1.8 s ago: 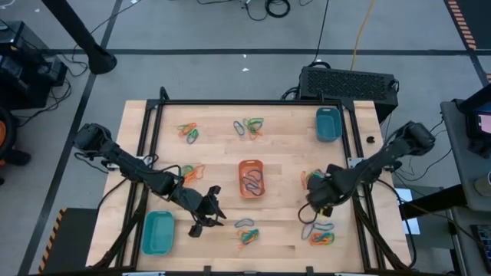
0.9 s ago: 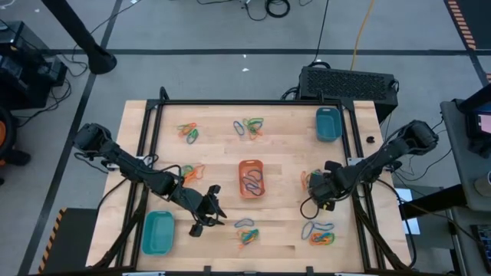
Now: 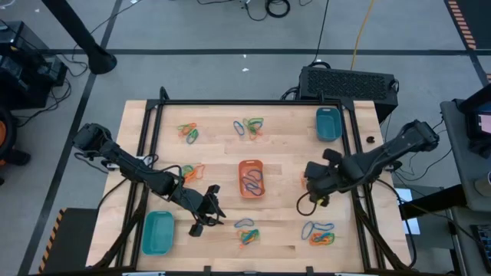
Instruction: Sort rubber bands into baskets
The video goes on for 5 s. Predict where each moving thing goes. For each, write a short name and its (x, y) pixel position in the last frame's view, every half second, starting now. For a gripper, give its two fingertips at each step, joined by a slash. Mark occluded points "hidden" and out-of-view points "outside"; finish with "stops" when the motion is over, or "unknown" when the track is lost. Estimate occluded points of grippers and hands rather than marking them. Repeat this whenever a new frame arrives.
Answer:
blue rubber band: hidden (269, 177) (261, 180) (252, 183) hidden hidden (249, 184) stops
robot's left gripper: (225, 218)/(223, 224) (222, 207)/(220, 214) (210, 173)/(210, 179) (209, 173)/(209, 179) (209, 173)/(209, 179) (209, 177)/(209, 184) stops
robot's right gripper: (313, 177)/(313, 177) (264, 182)/(264, 182) (252, 181)/(252, 181) (247, 182)/(247, 180) (249, 179)/(250, 172) (246, 176)/(248, 169) (262, 224)/(262, 215) (307, 231)/(311, 223) (317, 229)/(320, 222) (317, 227)/(320, 221) (321, 224)/(321, 224)

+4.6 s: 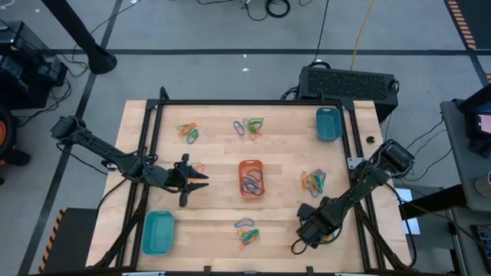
robot's left gripper: (209, 178)/(209, 185) (209, 178)/(209, 185) (209, 178)/(209, 185) (209, 178)/(209, 185) (209, 179)/(209, 185) (209, 179)/(209, 185) (209, 179)/(209, 185) (209, 179)/(209, 185) (205, 167)/(207, 173) (192, 141)/(196, 144) (190, 141)/(194, 144)
robot's right gripper: (316, 228)/(319, 223) (324, 222)/(324, 222) (305, 214)/(305, 214) (264, 204)/(264, 204) (252, 176)/(252, 176) (252, 173)/(252, 173) (250, 172)/(251, 171) (250, 172)/(252, 166) (250, 180)/(251, 174) (242, 193)/(243, 187) (243, 197)/(244, 191)

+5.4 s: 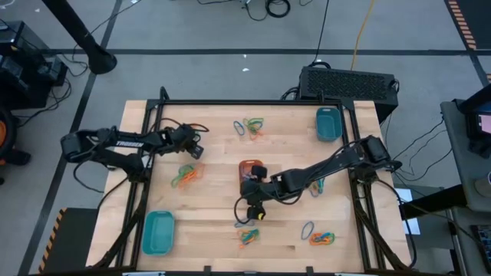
blue rubber band: hidden hidden (201, 140) (212, 160) (224, 186) (227, 192) (228, 193) (235, 189) hidden hidden hidden
robot's left gripper: (191, 140)/(195, 143) (194, 140)/(194, 141) (204, 142)/(204, 143) (217, 168)/(217, 168) (221, 190)/(221, 190) (225, 195)/(225, 195) (225, 195)/(225, 195) (224, 186)/(223, 192) (218, 175)/(219, 182) stops
robot's right gripper: (243, 196)/(244, 190) (243, 194)/(243, 188) (243, 195)/(244, 189) (240, 189)/(241, 183) (231, 193)/(230, 186) (230, 198)/(228, 185) (231, 193)/(230, 188) (237, 187)/(237, 187) (249, 174)/(249, 174) (249, 178)/(250, 174) (245, 204)/(244, 199)

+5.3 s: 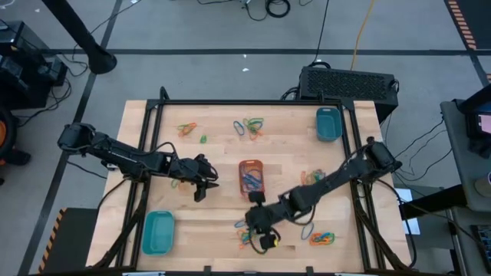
blue rubber band: (244, 223) hidden hidden hidden hidden hidden hidden hidden hidden hidden (253, 180)
robot's right gripper: (247, 229)/(246, 223) (241, 226)/(240, 220) (241, 224)/(240, 219) (239, 222)/(239, 222) (237, 217)/(236, 217) (249, 181)/(249, 181) (253, 176)/(253, 175) (254, 177)/(255, 173) (254, 176)/(254, 172) (262, 175)/(262, 170) (270, 180)/(270, 180)

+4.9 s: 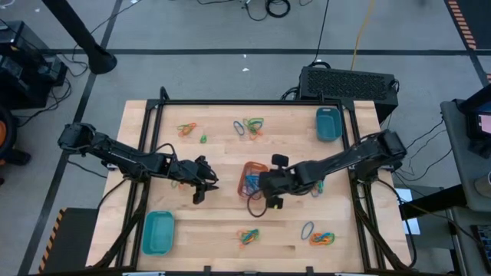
blue rubber band: (314, 187) (314, 187) (314, 187) (314, 187) hidden hidden hidden hidden hidden (283, 178) (262, 173)
robot's right gripper: (267, 181)/(267, 179) (271, 178)/(271, 178) (266, 163)/(266, 163) (278, 167)/(278, 167) (312, 190)/(313, 190) (309, 197)/(313, 193) (311, 196)/(315, 192) (312, 196)/(313, 195) (310, 193)/(310, 193) (284, 175)/(284, 175) (268, 169)/(268, 169)

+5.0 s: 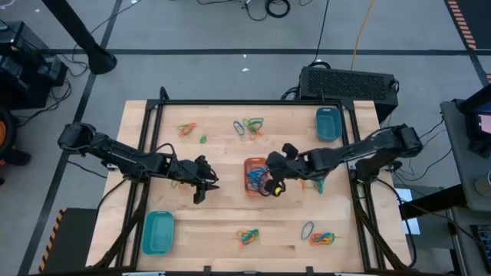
robot's left gripper: (218, 180)/(219, 188) (218, 180)/(219, 188) (218, 180)/(219, 188) (218, 180)/(218, 188) (218, 180)/(219, 188) (218, 180)/(219, 188) (218, 180)/(219, 188) (218, 180)/(219, 188) (219, 179)/(219, 187) (226, 138)/(229, 145) (240, 128)/(242, 134)
robot's right gripper: (268, 169)/(268, 169) (259, 171)/(259, 171) (255, 174)/(256, 171) (271, 176)/(272, 171) (274, 178)/(275, 173) (271, 177)/(272, 172) (273, 170)/(273, 170) (302, 178)/(302, 178) (305, 187)/(307, 184) (283, 156)/(284, 151) (282, 134)/(283, 129)

